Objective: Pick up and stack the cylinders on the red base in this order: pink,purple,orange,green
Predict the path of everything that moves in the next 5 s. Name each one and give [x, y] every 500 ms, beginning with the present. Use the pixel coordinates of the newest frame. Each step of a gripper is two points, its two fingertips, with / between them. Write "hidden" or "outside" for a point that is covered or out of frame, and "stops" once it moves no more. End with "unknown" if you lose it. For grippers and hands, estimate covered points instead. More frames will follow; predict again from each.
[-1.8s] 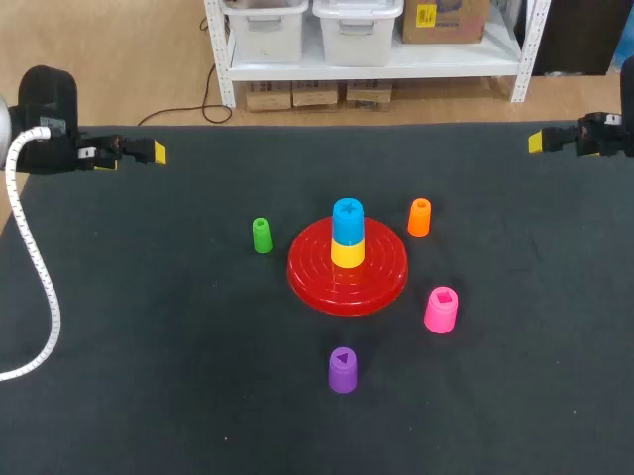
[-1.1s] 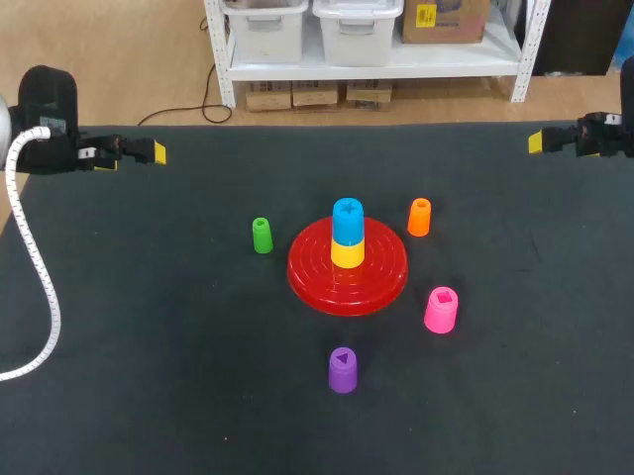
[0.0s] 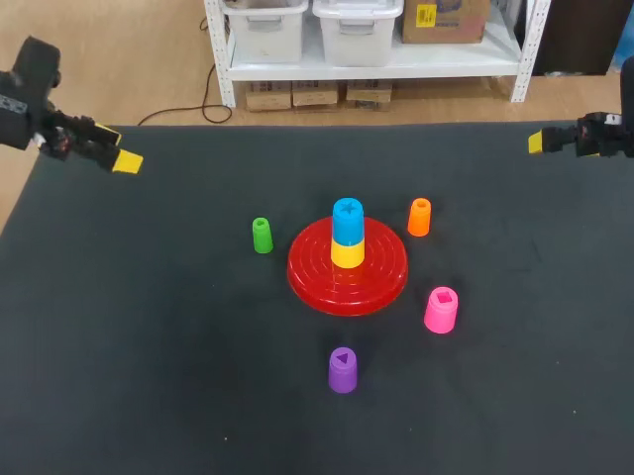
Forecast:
robot's left gripper: [117, 142]/[137, 164] [144, 135]/[150, 178] [169, 155]/[167, 202] [177, 164]/[174, 211] stops
robot's right gripper: [533, 147]/[577, 151] [533, 147]/[577, 151] [533, 147]/[577, 151] [533, 147]/[577, 151] [533, 147]/[577, 151] [533, 147]/[577, 151] [533, 147]/[577, 151] [517, 149]/[558, 135] [511, 185]/[548, 152] [474, 232]/[508, 195] [441, 282]/[474, 245]

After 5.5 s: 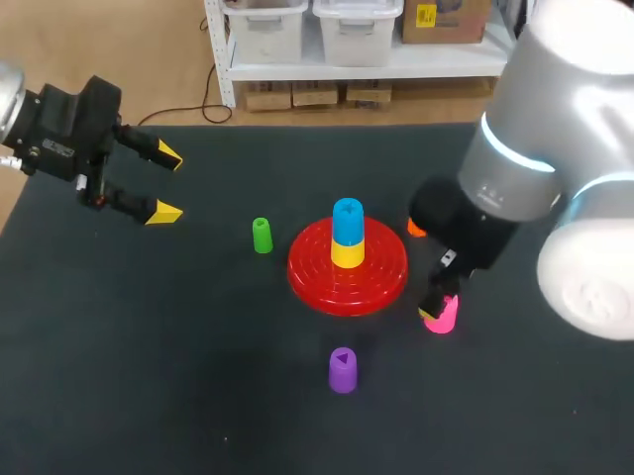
pink cylinder: [441, 310] [441, 310] [441, 310] [442, 308] [441, 300] [424, 207] [389, 179] [373, 184] [356, 189] [346, 193] [347, 196]
robot's right gripper: [432, 315]/[463, 274] [423, 323]/[456, 282] [428, 321]/[463, 281] [434, 315]/[459, 287] [434, 303]/[448, 286] [420, 213]/[433, 193] [384, 184]/[395, 162] [350, 192]/[361, 171] [342, 198]/[353, 178] [340, 194]/[350, 174] [343, 202]/[353, 182]

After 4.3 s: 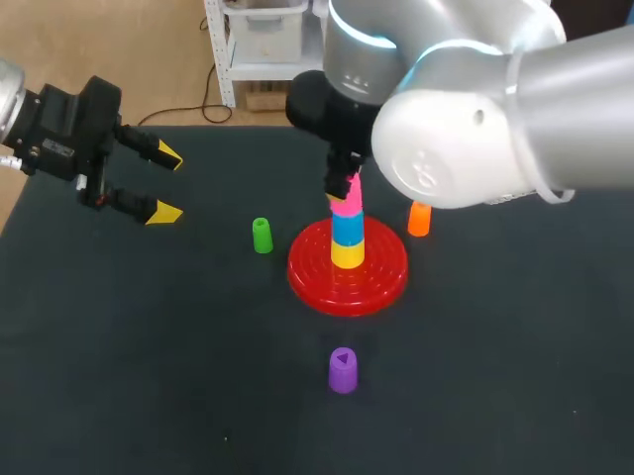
robot's right gripper: [339, 198]/[350, 178] [343, 199]/[354, 179] [344, 206]/[355, 185] [342, 205]/[353, 186] [334, 203]/[360, 159] [371, 265]/[382, 209] [369, 337]/[376, 275] [345, 374]/[355, 312] [346, 377]/[357, 319] [343, 385]/[354, 328] [342, 379]/[349, 341]

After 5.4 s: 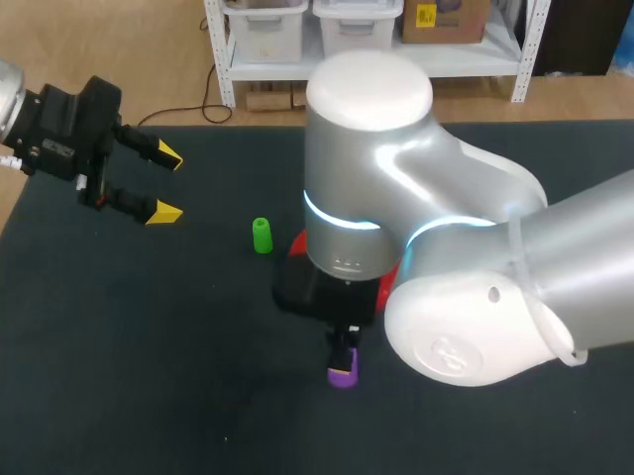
purple cylinder: [343, 365] [345, 299] [353, 205] [352, 166] [350, 158] [350, 163] [350, 171] stops
robot's right gripper: [342, 369]/[346, 348] [340, 323]/[344, 302] [353, 205]/[358, 182] [355, 167]/[362, 144] [347, 160]/[354, 140] [351, 171]/[358, 151] [349, 175]/[356, 155] [348, 175]/[355, 156] [348, 179]/[355, 160] stops

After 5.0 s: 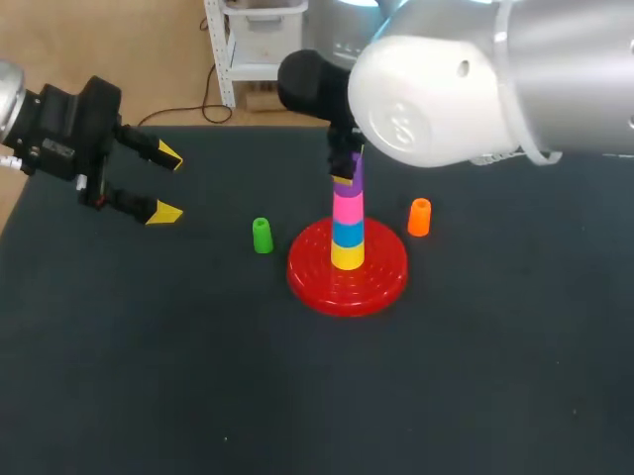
robot's right gripper: [345, 180]/[352, 160] [338, 186]/[354, 145] [374, 162]/[399, 114] [405, 171]/[433, 129] [407, 191]/[437, 157] [412, 210]/[445, 181] [414, 224]/[446, 194] [424, 219]/[443, 202] [434, 211]/[435, 210] [433, 205]/[434, 204] [425, 211]/[447, 191]

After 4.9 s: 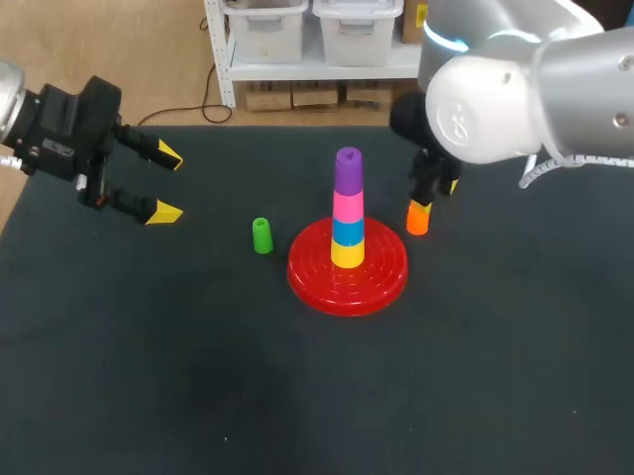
orange cylinder: [418, 216] [418, 216] [418, 216] [418, 213] [420, 205] [421, 197] [425, 158] [418, 118] [389, 109] [368, 127] [357, 136]
robot's right gripper: [427, 210]/[444, 194] [412, 220]/[444, 188] [407, 223]/[441, 192] [407, 224]/[441, 194] [421, 216]/[432, 207] [420, 210]/[432, 200] [426, 159]/[436, 147] [432, 105]/[441, 90] [398, 102]/[403, 85] [376, 130]/[378, 112] [364, 138]/[366, 121]

